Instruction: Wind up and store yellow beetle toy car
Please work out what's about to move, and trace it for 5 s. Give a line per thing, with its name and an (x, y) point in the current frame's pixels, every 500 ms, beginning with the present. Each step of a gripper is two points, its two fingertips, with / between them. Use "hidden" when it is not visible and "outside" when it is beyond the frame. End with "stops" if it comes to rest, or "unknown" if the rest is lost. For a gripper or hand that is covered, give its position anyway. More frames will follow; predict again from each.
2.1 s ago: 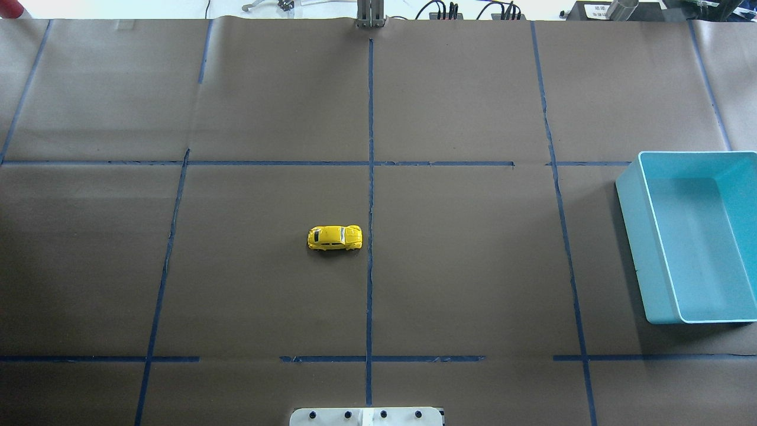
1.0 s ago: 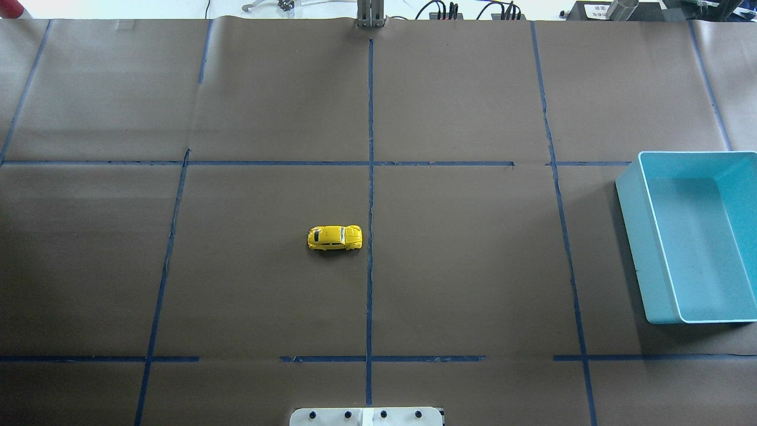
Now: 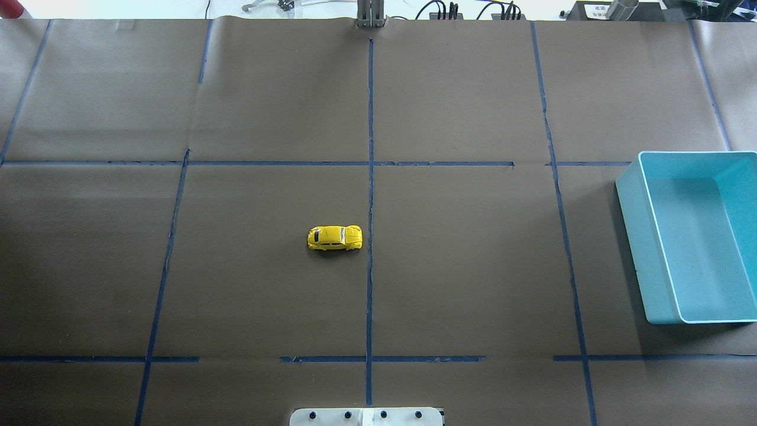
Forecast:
robot's left gripper: outside (80, 137)/(106, 169) (201, 161)/(218, 201) (279, 222)/(288, 268) (286, 216)/(292, 267) (291, 192)/(285, 242) (317, 168)/(309, 214) (349, 181)/(346, 225) (357, 201)/(353, 243) (354, 213)/(349, 254) (354, 213)/(348, 255)

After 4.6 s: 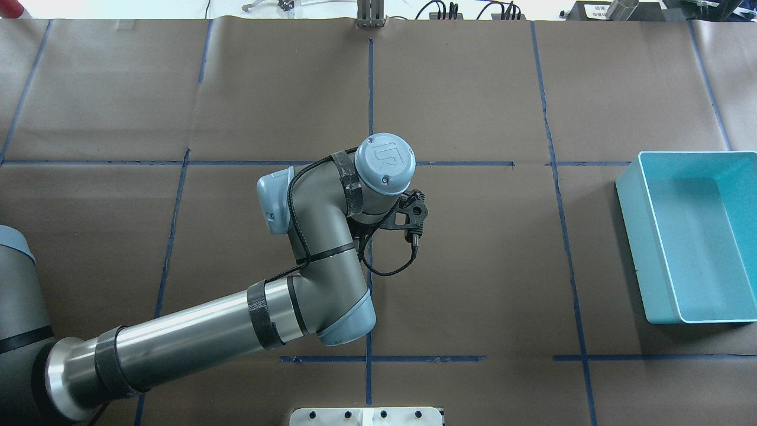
yellow beetle toy car: hidden hidden hidden (339, 237) (353, 232) (367, 227) (377, 221) (368, 216) (365, 218) (370, 220) (375, 223)
robot's left gripper: (353, 214)/(348, 255) (354, 214)/(348, 255) (350, 218)/(345, 258) (347, 229)/(343, 252) (357, 220)/(354, 243) (381, 218)/(377, 241) (388, 207)/(385, 231) (379, 203)/(377, 226) (376, 207)/(374, 229) (380, 207)/(377, 230) (386, 211)/(384, 234)

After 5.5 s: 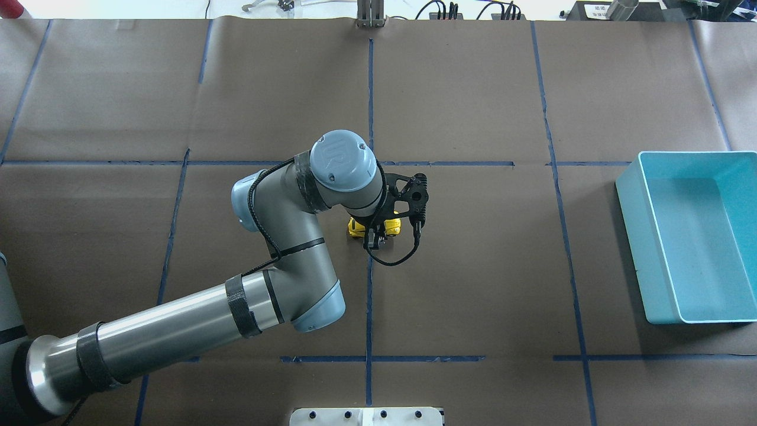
yellow beetle toy car: (374, 226) (370, 225) (366, 225) (362, 225) (353, 225) (345, 225) (337, 224) (325, 224) (315, 226) (306, 228) (317, 228)
robot's left gripper: (384, 214)/(382, 237) (381, 213)/(379, 236) (378, 214)/(375, 237) (373, 215)/(371, 237) (364, 215)/(362, 237) (354, 215)/(352, 237) (345, 217)/(343, 239) (334, 215)/(331, 236) (326, 217)/(323, 239) (317, 220)/(314, 241) (310, 218)/(306, 241)

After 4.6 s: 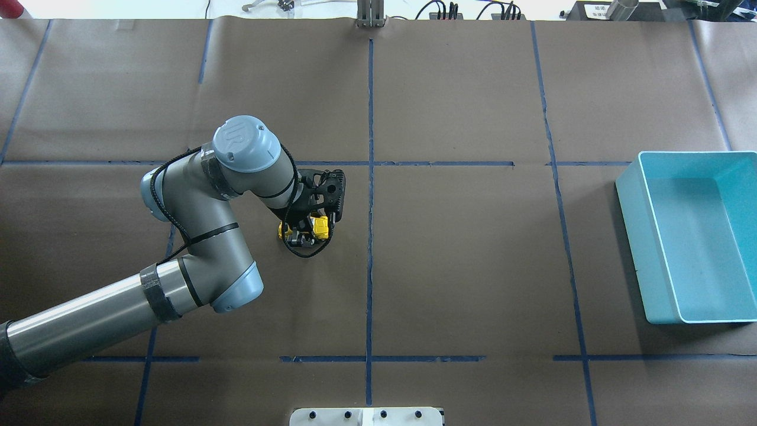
yellow beetle toy car: (304, 228) (321, 228) (339, 227) (557, 221) (590, 219) stops
robot's left gripper: (315, 220)/(312, 241) (310, 216)/(305, 242) (309, 207)/(302, 246) (302, 196)/(295, 235) (271, 175)/(266, 214) (221, 165)/(219, 205) (105, 160)/(109, 200) outside outside outside outside
robot's right gripper: outside outside outside outside outside outside outside outside (733, 138)/outside (651, 159)/(677, 129) (598, 195)/(604, 154)

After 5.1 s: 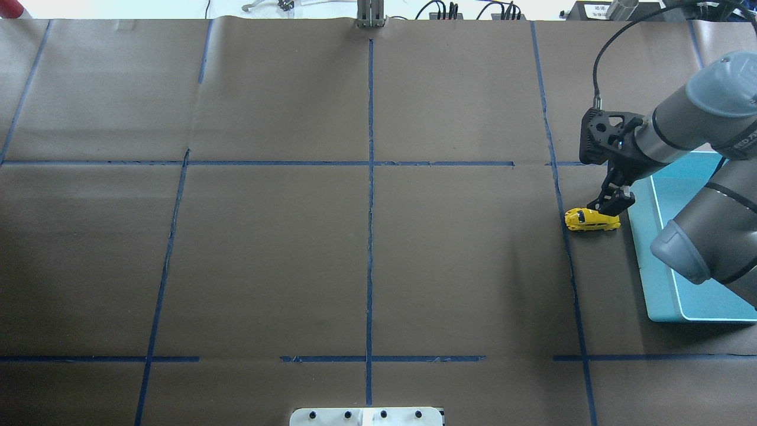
yellow beetle toy car: (591, 219) (591, 219) (591, 219) (591, 219) (591, 219) (592, 217) (592, 215) (592, 212) (628, 207) (690, 214) (712, 226)
robot's right gripper: (592, 204)/(595, 163) (588, 220)/(584, 178) (598, 221)/(591, 180) (597, 235)/(589, 194) (597, 238)/(589, 197) (597, 241)/(589, 201) (596, 242)/(588, 203) (593, 225)/(590, 205) (624, 221)/(620, 198) (706, 227)/(700, 203) (723, 245)/(717, 223)

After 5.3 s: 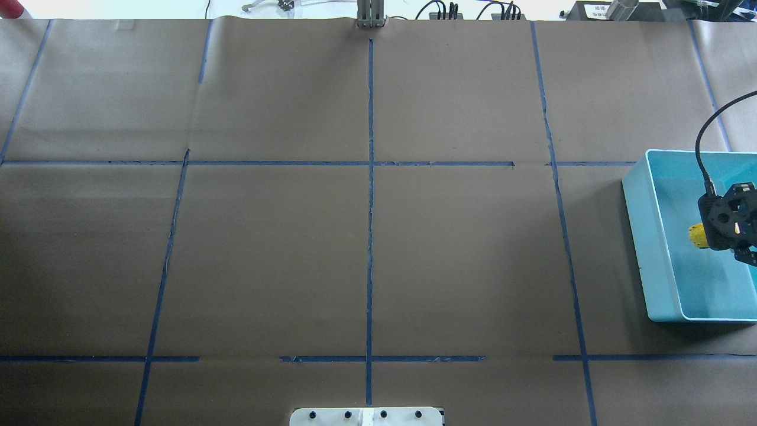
yellow beetle toy car: (717, 234) (698, 241) (694, 241) stops
robot's right gripper: (719, 249)/(714, 227) (703, 254)/(697, 233) (696, 255)/(691, 234) (698, 264)/(689, 234) (700, 270)/(689, 231) (734, 250)/(729, 206) outside outside outside outside outside

